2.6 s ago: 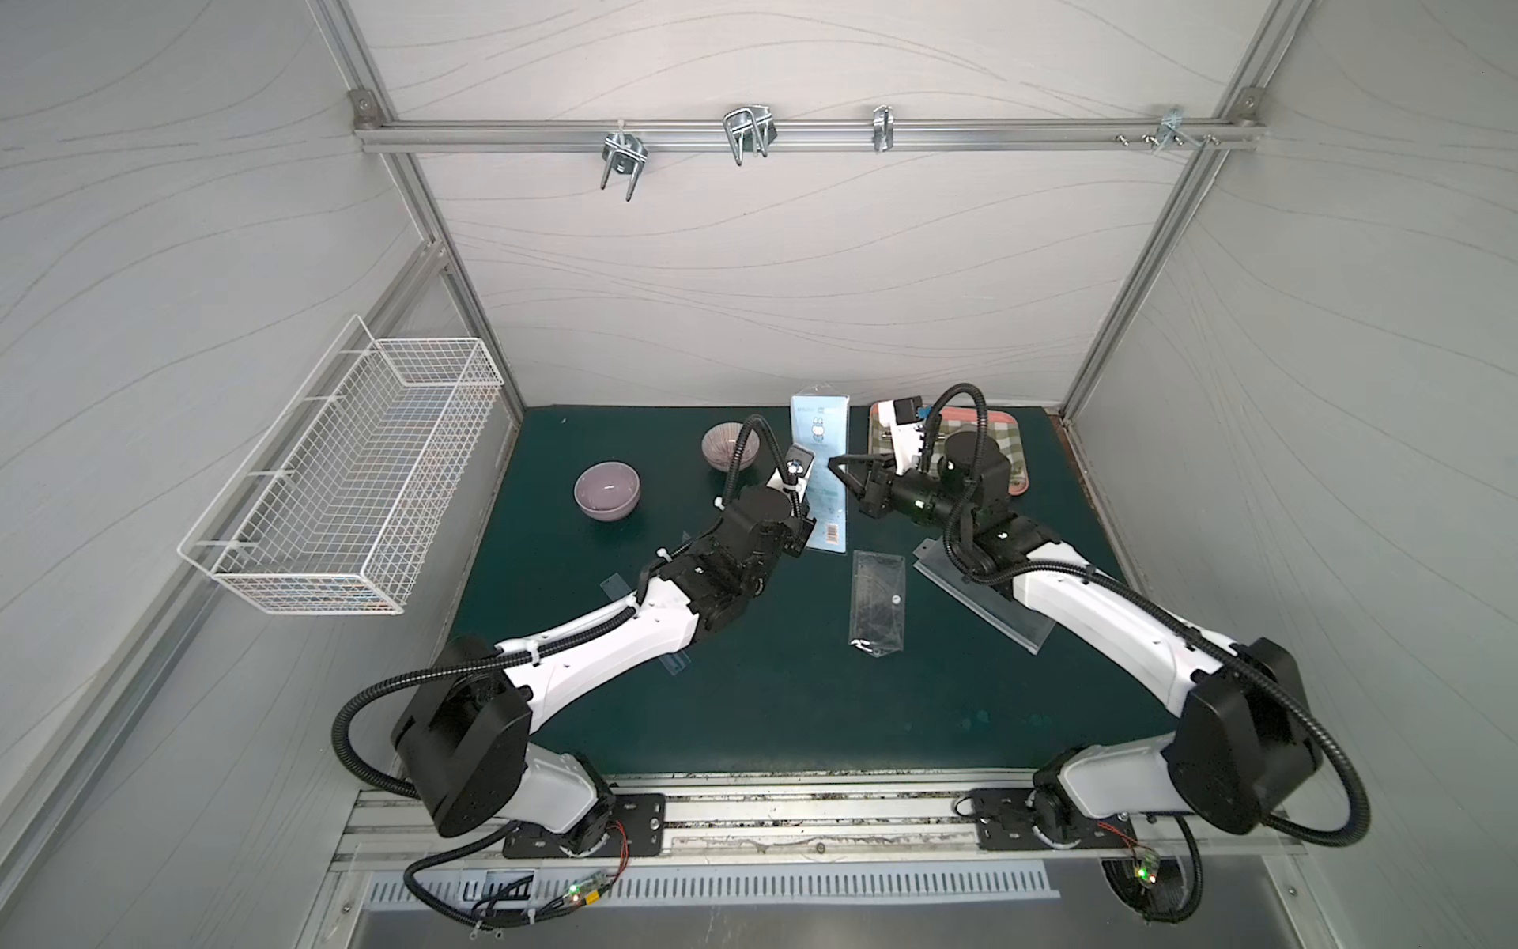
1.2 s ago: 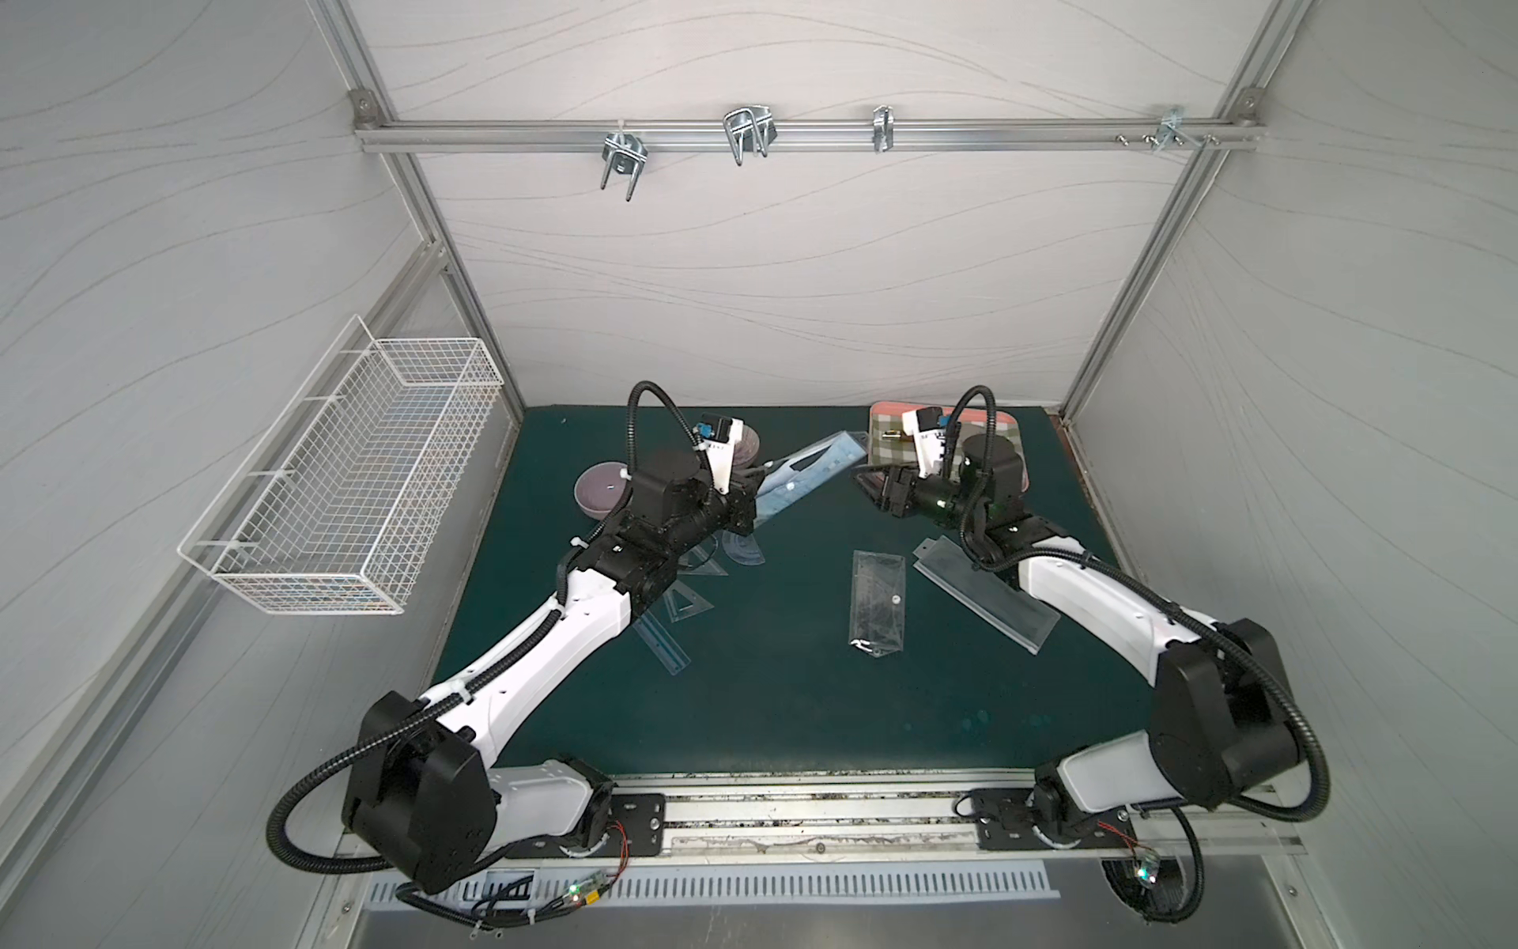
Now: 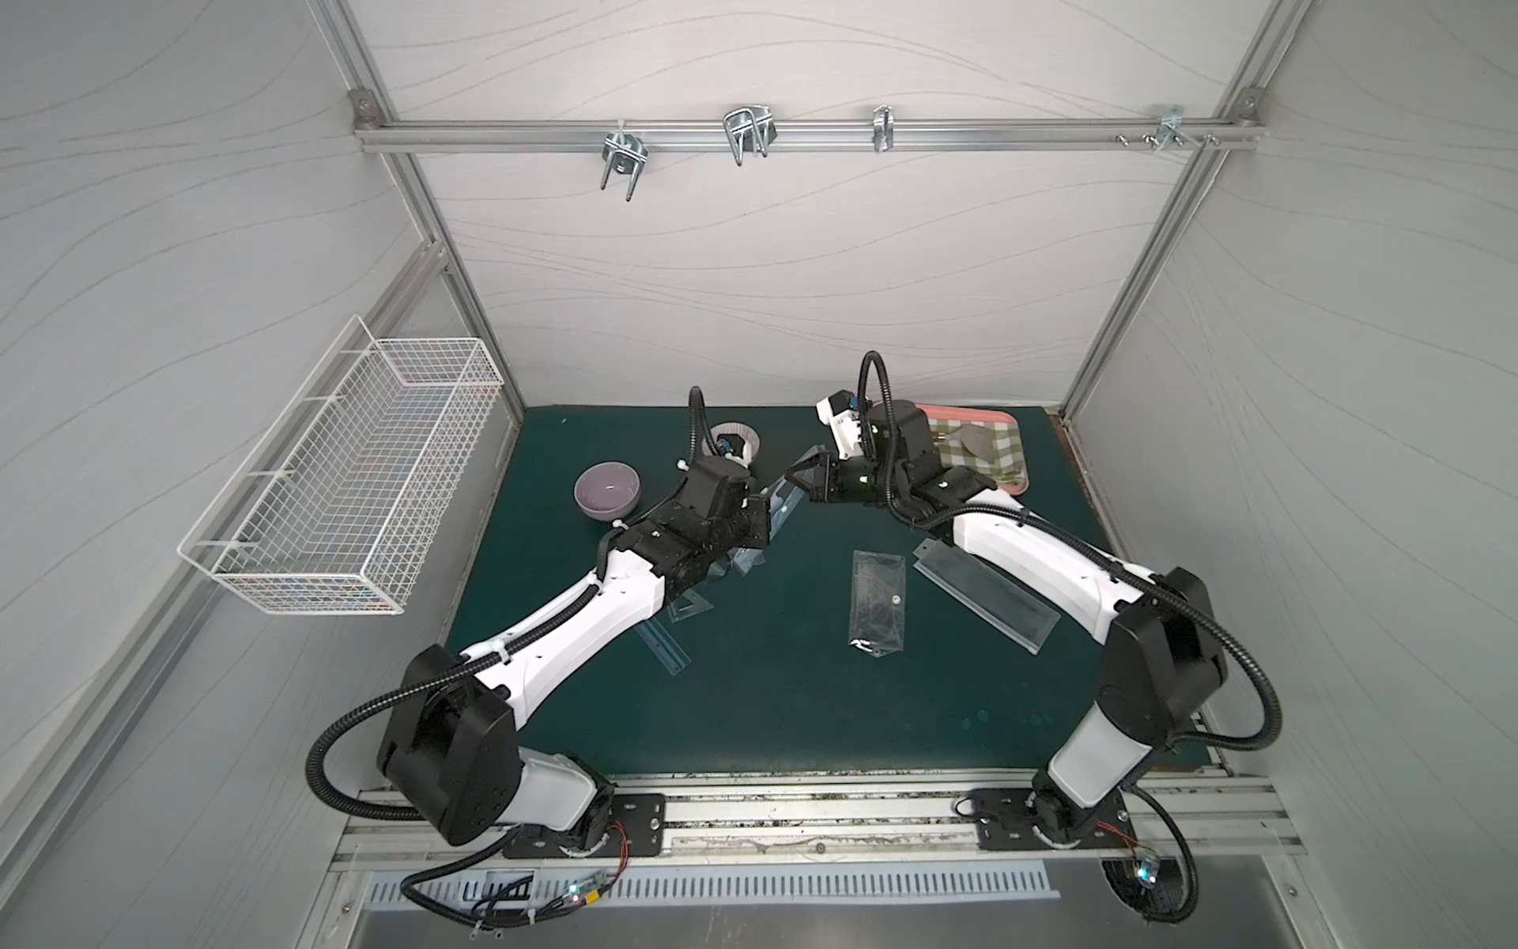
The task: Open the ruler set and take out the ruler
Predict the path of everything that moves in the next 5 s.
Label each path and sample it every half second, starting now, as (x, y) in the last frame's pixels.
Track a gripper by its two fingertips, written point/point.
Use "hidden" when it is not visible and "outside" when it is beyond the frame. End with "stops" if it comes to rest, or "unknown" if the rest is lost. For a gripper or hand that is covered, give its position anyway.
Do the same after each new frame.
light blue plastic ruler-set pouch: (773, 510) (778, 506) (782, 503) (790, 501) (799, 500) (799, 495) (799, 486) (804, 480) (809, 475) (795, 471) (768, 470)
clear triangle set square: (776, 508) (781, 503) (787, 499) (795, 496) (805, 495) (807, 492) (809, 486) (821, 484) (833, 482) stops
robot's left gripper: (755, 503)/(755, 503) (759, 495)/(759, 495) (769, 494)/(769, 494) (775, 499)/(775, 499) (786, 499)/(786, 499) (786, 496)/(787, 496) (786, 490)/(786, 490) (786, 495)/(786, 495) (792, 483)/(792, 483) (750, 469)/(750, 469) (745, 473)/(745, 473)
robot's right gripper: (789, 471)/(789, 471) (790, 486)/(790, 486) (786, 488)/(786, 488) (806, 493)/(806, 493) (807, 493)/(816, 494) (799, 504)/(805, 505) (790, 502)/(794, 503) (805, 501)/(805, 501) (840, 483)/(840, 483) (862, 481)/(862, 481) (851, 489)/(851, 489)

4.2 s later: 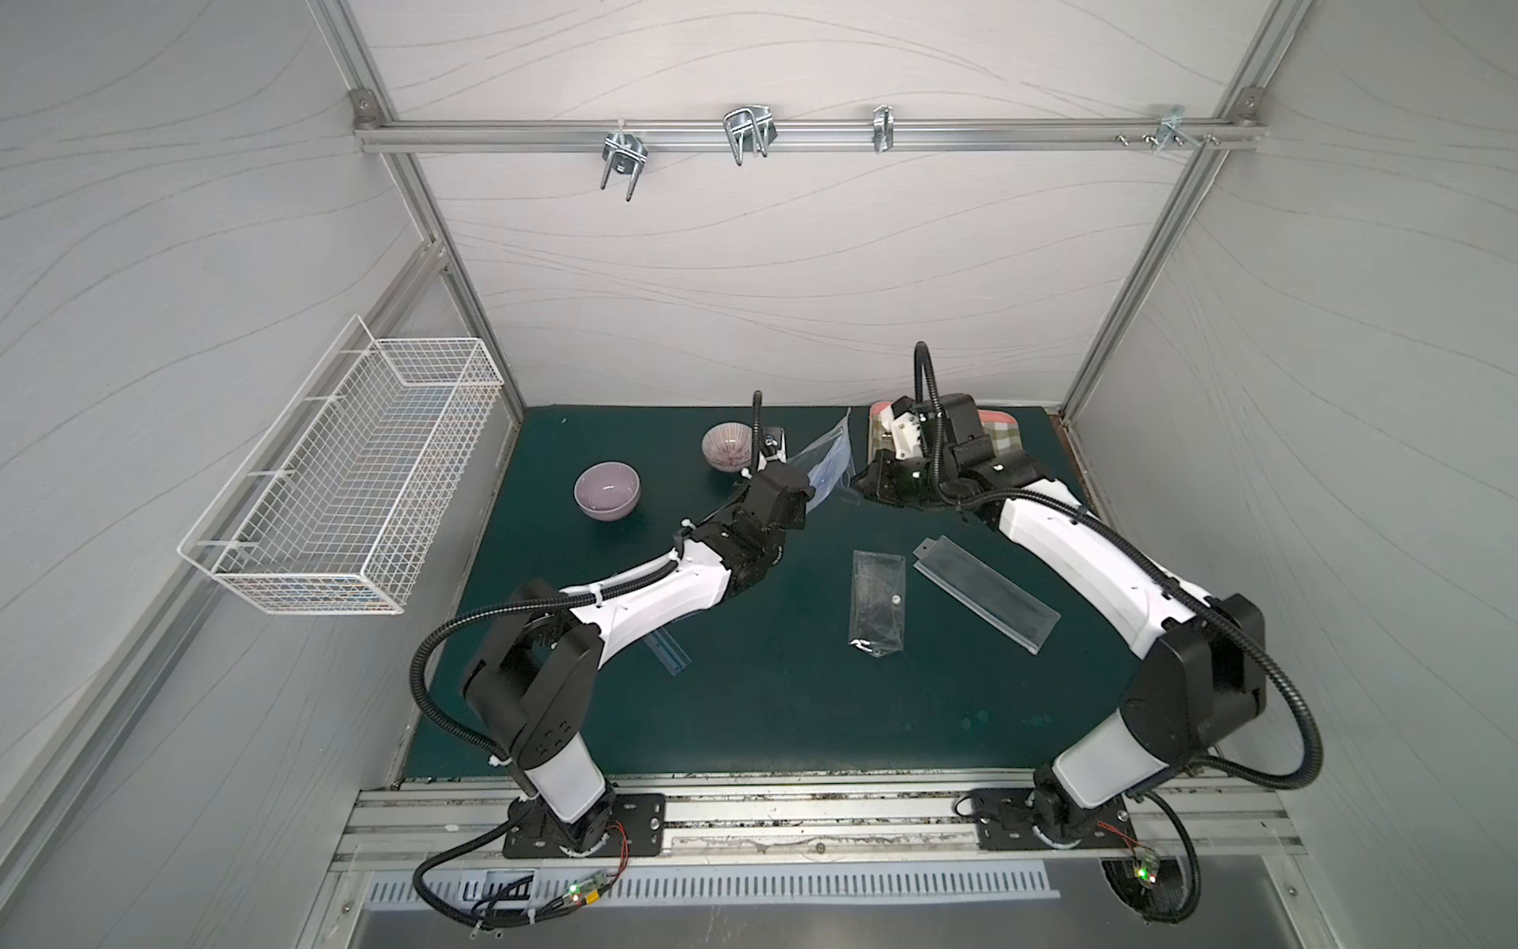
light blue plastic ruler-set pouch: (811, 472) (784, 471) (766, 467) (763, 467) (768, 490) (772, 521) (785, 517) (795, 511) (804, 516) stops
clear triangle set square: (837, 482) (836, 485) (825, 494) (808, 506) (802, 509) (802, 510) (802, 510) (802, 510) hidden hidden hidden
robot's left gripper: (773, 474)/(773, 474) (746, 474)/(746, 474) (740, 476)/(740, 476) (733, 474)/(733, 474) (741, 496)/(741, 496) (761, 515)/(761, 515) (776, 513)/(776, 513) (783, 503)/(783, 503) (790, 508)/(790, 508) (806, 514)/(806, 514) (801, 515)/(801, 515)
robot's right gripper: (857, 480)/(857, 480) (858, 490)/(858, 490) (840, 506)/(840, 506) (816, 499)/(816, 499) (822, 511)/(831, 515) (808, 477)/(812, 478) (792, 492)/(794, 493) (798, 508)/(800, 509) (812, 513)/(822, 513) stops

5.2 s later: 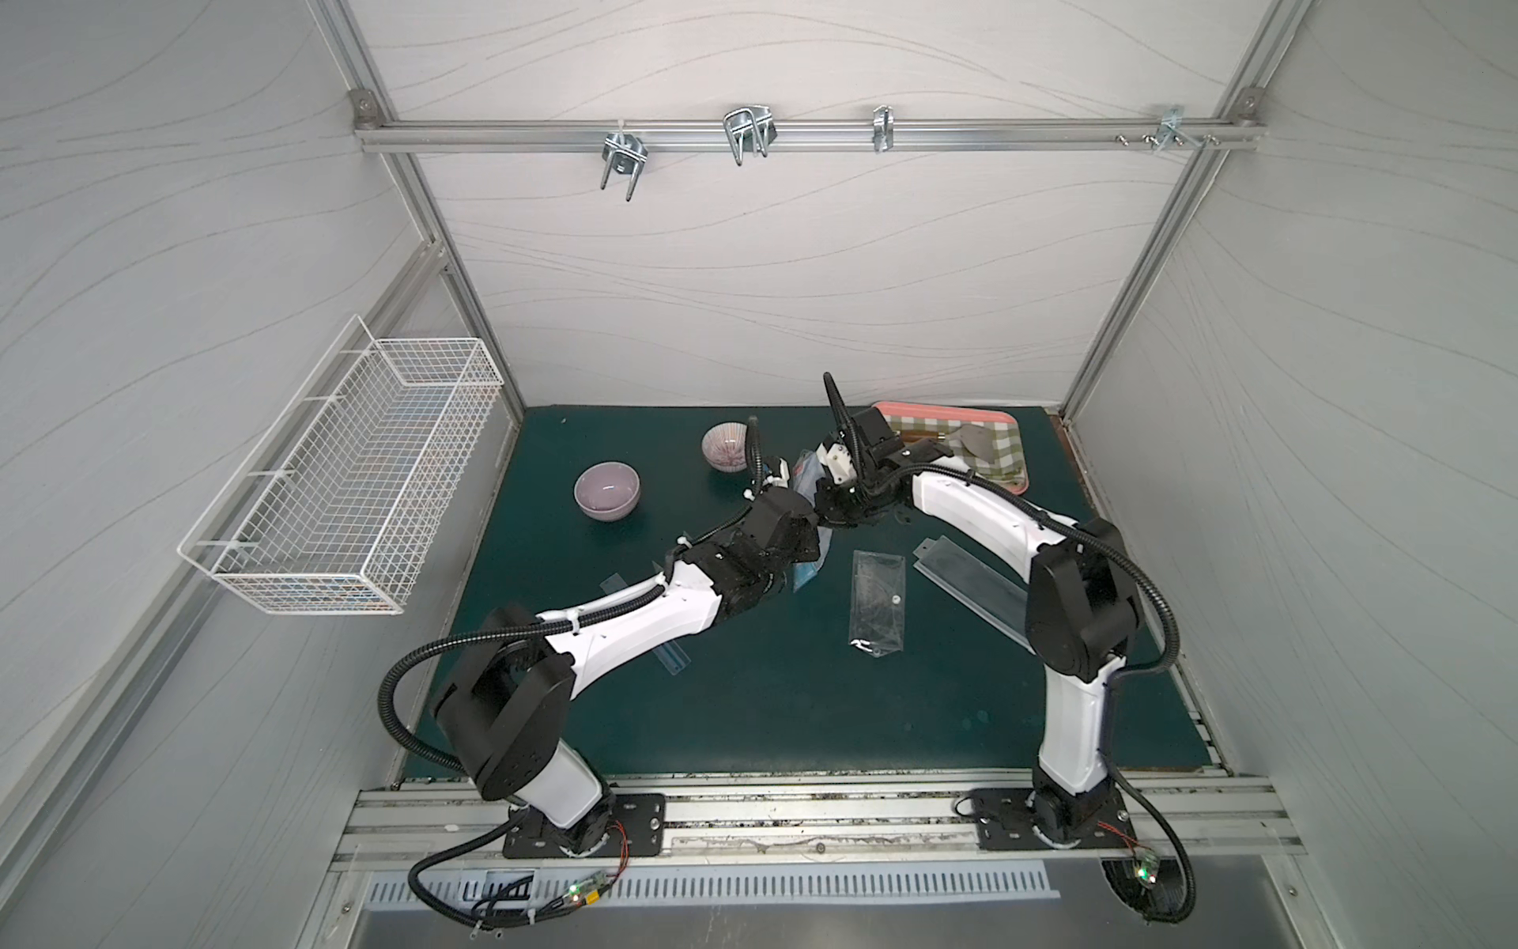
light blue plastic ruler-set pouch: (809, 522) (809, 508) (806, 493) (745, 496) (747, 501) (751, 511) (757, 524) (760, 521) (767, 517) stops
robot's left gripper: (798, 514)/(798, 514) (804, 508)/(804, 508) (798, 495)/(798, 494) (741, 498)/(741, 498) (741, 504)/(741, 504) (742, 512)/(742, 512) (748, 523)/(748, 523) (753, 516)/(753, 516) (762, 510)/(762, 510) stops
robot's right gripper: (813, 520)/(813, 520) (818, 510)/(818, 510) (843, 482)/(844, 482) (867, 468)/(867, 468) (844, 478)/(844, 478) (844, 483)/(847, 483) (840, 488)/(847, 489) (776, 493)/(779, 493) (769, 499)/(772, 499) (779, 508)/(782, 508) (793, 508)/(799, 508)

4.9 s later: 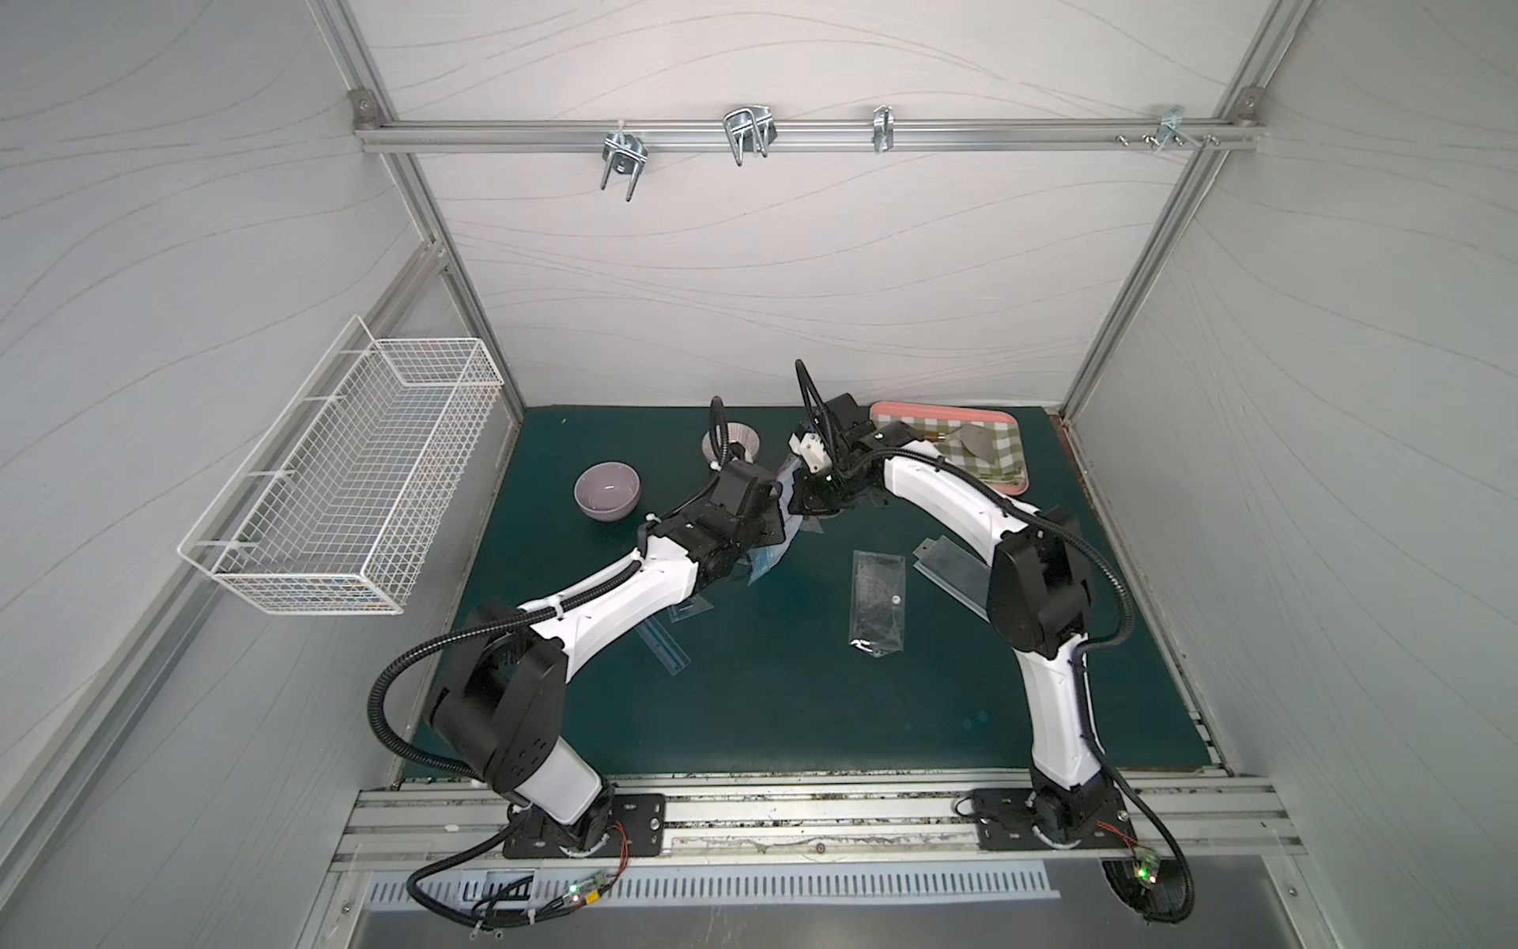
light blue plastic ruler-set pouch: (773, 517) (776, 520) (781, 520) (789, 517) (796, 515) (799, 511) (799, 504) (796, 499) (789, 500) (739, 473) (711, 471)
clear straight ruler: hidden hidden hidden hidden hidden hidden (806, 498) (821, 482) (844, 461) (831, 508) (802, 584)
robot's left gripper: (764, 511)/(764, 511) (770, 509)/(770, 509) (775, 506)/(775, 506) (777, 505)/(777, 505) (785, 505)/(785, 505) (784, 506)/(784, 506) (790, 501)/(790, 501) (779, 498)/(779, 498) (779, 503)/(779, 503) (735, 483)/(735, 483) (702, 486)/(702, 486)
robot's right gripper: (791, 509)/(796, 508) (794, 510)/(802, 509) (780, 514)/(788, 513) (780, 512)/(793, 511) (783, 506)/(792, 506) (788, 505)/(789, 505) (802, 485)/(802, 485) (822, 466)/(822, 466) (852, 446)/(852, 446) (839, 473)/(839, 473) (797, 569)/(797, 569)

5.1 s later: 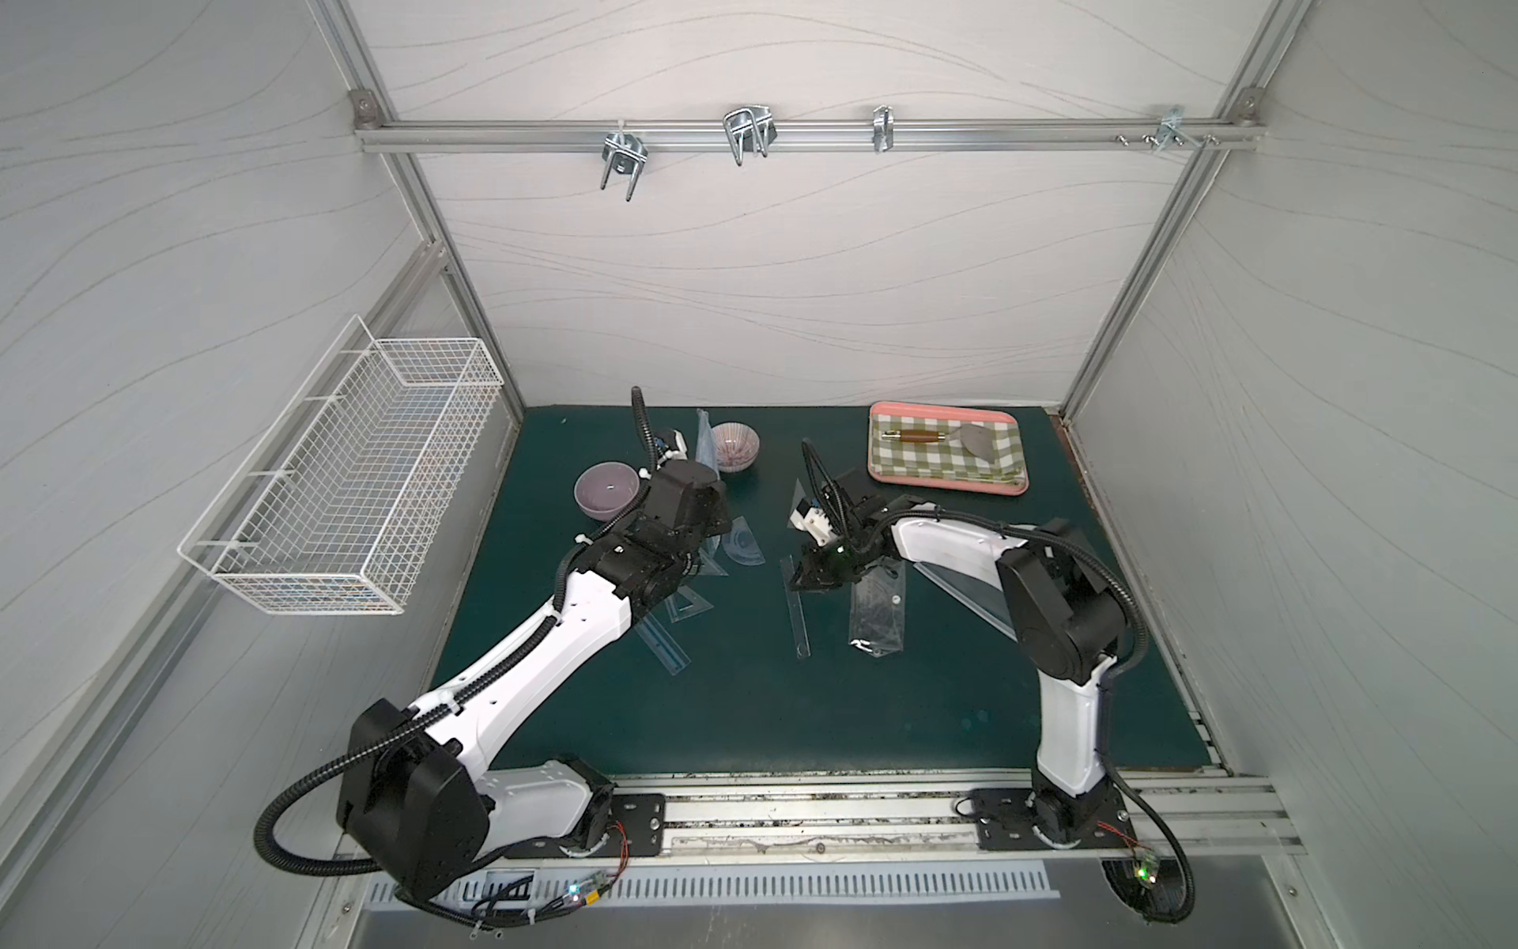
light blue plastic ruler-set pouch: (707, 475) (721, 486) (739, 511) (755, 521) (767, 521) (769, 520) (772, 522) (774, 524) (778, 529) (787, 542) (792, 543)
robot's left gripper: (700, 487)/(700, 487) (710, 497)/(710, 496) (727, 520)/(727, 520) (745, 513)/(745, 513) (759, 513)/(759, 513) (761, 511)/(761, 511) (766, 515)/(766, 515) (766, 516)/(766, 516) (769, 514)/(769, 514) (778, 536)/(778, 536) (779, 537)/(779, 537)
robot's right gripper: (793, 585)/(793, 585) (784, 576)/(792, 576) (793, 524)/(793, 524) (767, 494)/(767, 494) (772, 493)/(772, 493) (781, 506)/(781, 506) (774, 507)/(774, 507) (780, 510)/(780, 510) (796, 509)/(796, 509) (801, 520)/(805, 519) (792, 540)/(795, 539)

